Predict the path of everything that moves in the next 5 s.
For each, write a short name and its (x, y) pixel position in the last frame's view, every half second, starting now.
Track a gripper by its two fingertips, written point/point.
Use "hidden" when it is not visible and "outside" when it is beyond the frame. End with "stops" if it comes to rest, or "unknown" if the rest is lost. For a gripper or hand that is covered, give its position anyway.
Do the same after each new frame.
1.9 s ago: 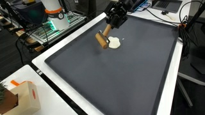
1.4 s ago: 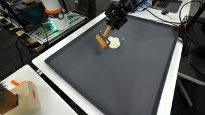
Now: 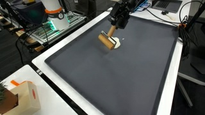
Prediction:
wooden dough roller: (108, 38) (112, 36) (113, 30) (112, 24) (111, 23) (116, 26) (118, 31) (116, 33) (117, 35) (118, 36) (119, 37)
gripper: (111, 27)/(115, 29) (115, 24)/(119, 25) (116, 17)/(118, 17) (115, 9)/(116, 10) (113, 8)/(115, 9) (122, 13)/(120, 13) (126, 21)/(121, 20) (121, 25)/(115, 24) (119, 27)/(114, 26) (122, 27)/(116, 27) (125, 28)/(118, 28)

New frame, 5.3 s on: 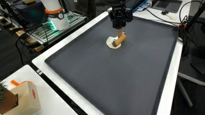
wooden dough roller: (120, 38) (119, 37) (116, 37) (113, 36) (111, 35) (111, 35) (109, 28) (107, 20) (108, 15) (110, 12) (113, 10)
gripper: (125, 28)/(119, 28) (124, 28)/(118, 28) (122, 27)/(116, 27) (119, 27)/(113, 26) (118, 27)/(112, 26) (117, 26)/(111, 25) (116, 19)/(110, 18) (110, 11)/(107, 9) (109, 4)/(108, 2) (108, 0)/outside (108, 1)/outside

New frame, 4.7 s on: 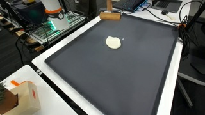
wooden dough roller: (110, 12) (115, 9) (125, 3) (126, 8) (123, 15) (121, 18) (119, 21) (118, 22) (118, 25) (116, 25) (114, 26)
gripper: (108, 0)/outside outside outside (120, 6)/outside (118, 14)/(120, 7) (115, 19)/(118, 12) (114, 22)/(116, 15) (113, 23)/(116, 16) (113, 25)/(116, 19) (111, 26)/(115, 20) (109, 23)/(115, 18)

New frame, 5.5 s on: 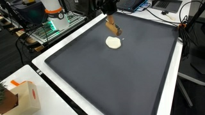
wooden dough roller: (113, 26) (107, 25) (105, 24) (104, 25) (99, 30) (94, 32) (94, 33) (97, 35) (99, 36) (101, 36) (103, 36)
gripper: (104, 17)/(112, 14) (98, 11)/(107, 10) (97, 10)/(105, 10) (97, 10)/(105, 11) (93, 16)/(102, 18) (90, 17)/(98, 21) (92, 17)/(100, 22) (97, 19)/(103, 24) (100, 21)/(106, 26) (103, 22)/(108, 27) (105, 21)/(110, 26)

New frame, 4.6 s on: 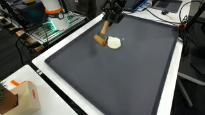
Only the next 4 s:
wooden dough roller: (102, 36) (104, 35) (106, 35) (110, 34) (114, 32) (118, 31) (119, 25) (120, 20) (120, 16)
gripper: (103, 22)/(109, 27) (105, 21)/(111, 26) (108, 21)/(112, 25) (112, 22)/(116, 25) (117, 22)/(121, 24) (119, 19)/(123, 20) (119, 14)/(123, 14) (120, 7)/(124, 7) (120, 4)/(123, 3)

